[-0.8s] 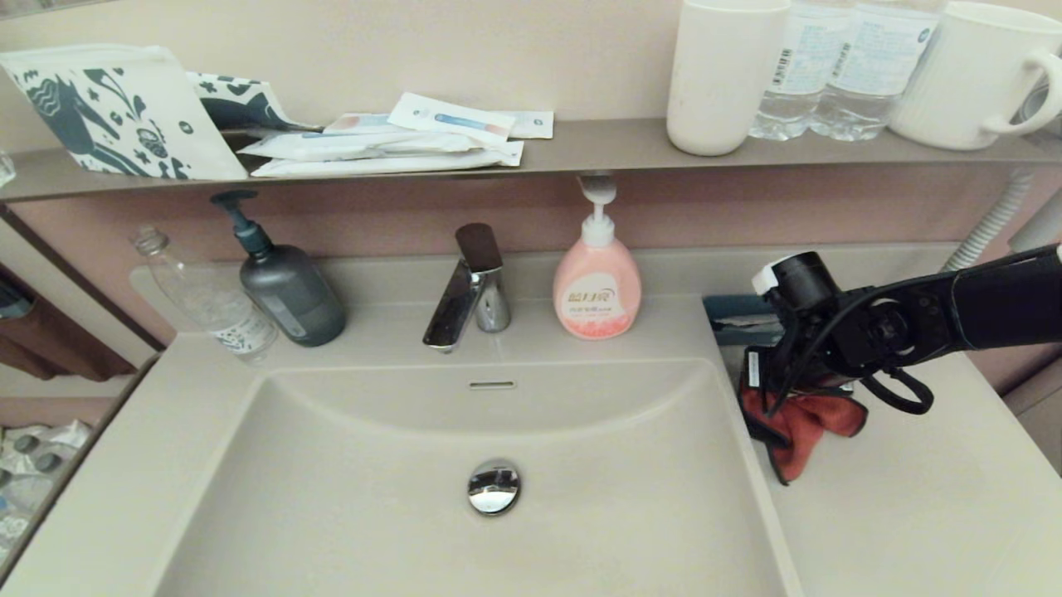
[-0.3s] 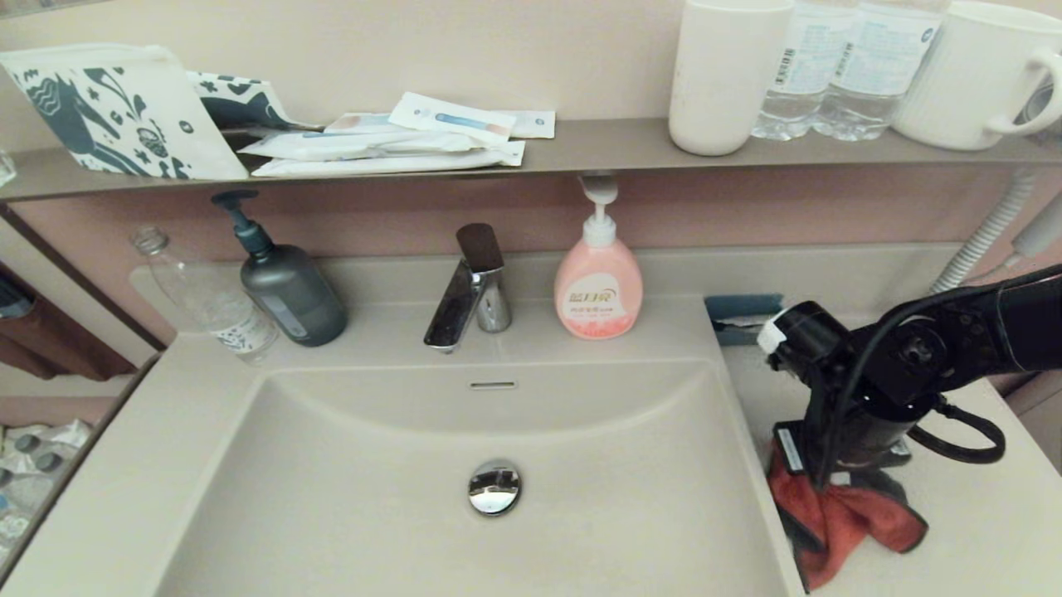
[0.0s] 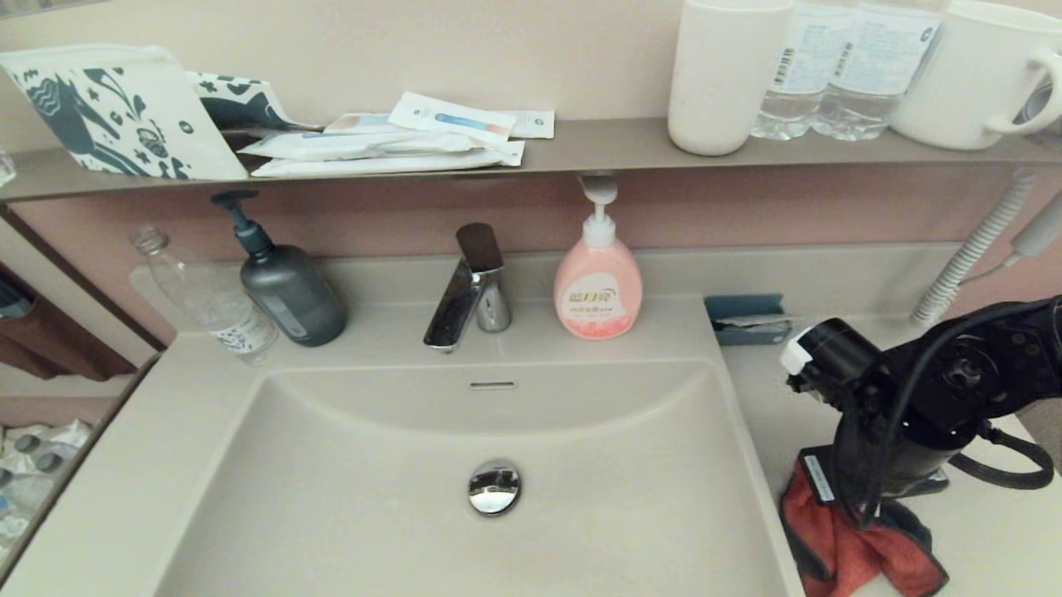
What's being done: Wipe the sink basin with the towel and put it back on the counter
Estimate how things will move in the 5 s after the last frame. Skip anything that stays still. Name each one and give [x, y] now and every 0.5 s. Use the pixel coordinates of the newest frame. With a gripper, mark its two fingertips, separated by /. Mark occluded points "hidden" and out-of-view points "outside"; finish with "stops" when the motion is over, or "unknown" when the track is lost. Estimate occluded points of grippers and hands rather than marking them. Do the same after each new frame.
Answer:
red and gray towel: [856, 536] [844, 477] [845, 440] [853, 408] [922, 463] [908, 513] [914, 512] [915, 481] [909, 473] [903, 472] [898, 471]
black robot gripper: [838, 517]/[835, 502] [819, 452]/[818, 439] [830, 420]/[830, 407] [848, 393]/[848, 381] [919, 445]/[915, 432] [910, 496]/[904, 483] [929, 490]/[924, 477] [938, 450]/[934, 438] [954, 445]/[951, 434] [973, 450]/[969, 441] [998, 457]/[995, 449]

